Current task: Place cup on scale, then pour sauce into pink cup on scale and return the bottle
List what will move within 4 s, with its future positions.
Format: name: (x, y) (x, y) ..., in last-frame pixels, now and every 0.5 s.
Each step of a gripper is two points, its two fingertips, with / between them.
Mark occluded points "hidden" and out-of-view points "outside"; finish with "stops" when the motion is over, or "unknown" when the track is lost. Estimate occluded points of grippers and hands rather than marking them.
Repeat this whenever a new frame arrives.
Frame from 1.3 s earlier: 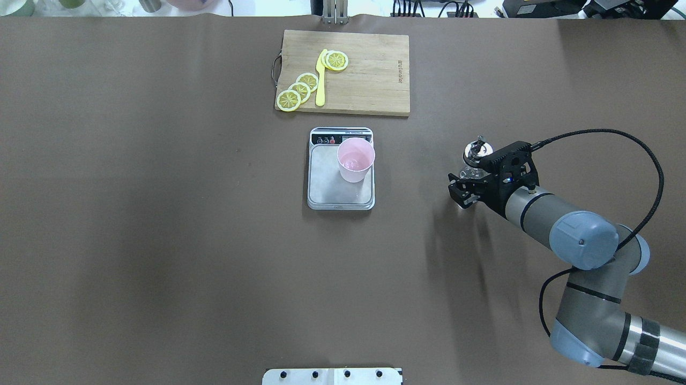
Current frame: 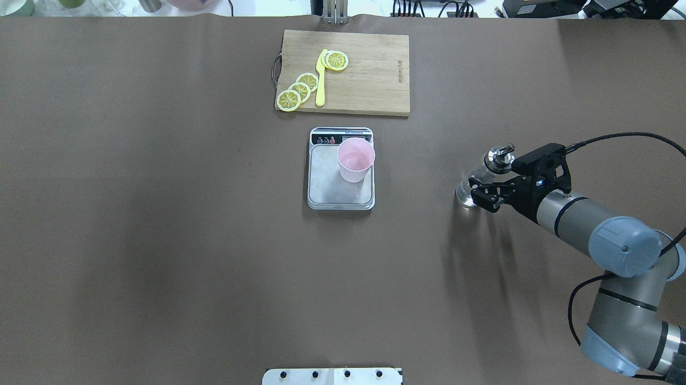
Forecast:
robot's right gripper: (469, 181)/(505, 165) (465, 184)/(501, 170) (463, 191)/(499, 176) (481, 205)/(517, 190) (509, 215)/(545, 199) (557, 190)/(592, 175) (613, 165)/(650, 156) (660, 109)/outside (684, 68)/outside

